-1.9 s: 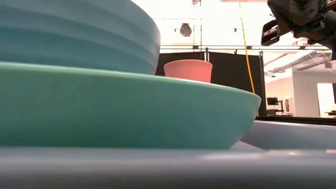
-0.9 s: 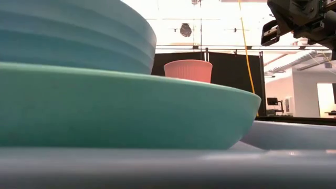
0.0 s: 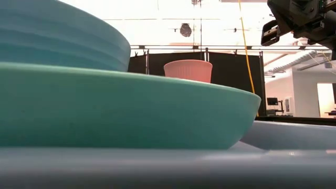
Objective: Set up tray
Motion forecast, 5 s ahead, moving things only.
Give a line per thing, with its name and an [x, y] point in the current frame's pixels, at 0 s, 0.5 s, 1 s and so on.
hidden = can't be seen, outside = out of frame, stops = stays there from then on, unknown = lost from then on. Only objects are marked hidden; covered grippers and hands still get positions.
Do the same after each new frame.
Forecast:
blue ribbed bowl: [43, 63] [43, 63] [58, 59] [75, 56] [80, 55] [80, 55] [78, 55] [70, 57] [61, 59] [56, 59] [58, 63]
green plate: [113, 109] [113, 109] [113, 109] [113, 109] [113, 109] [113, 109] [112, 109] [104, 110] [93, 112] [88, 112] [86, 114]

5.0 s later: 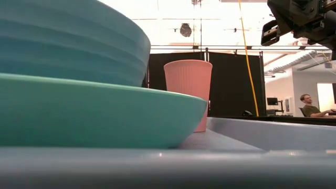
blue ribbed bowl: [58, 63] [65, 64] stops

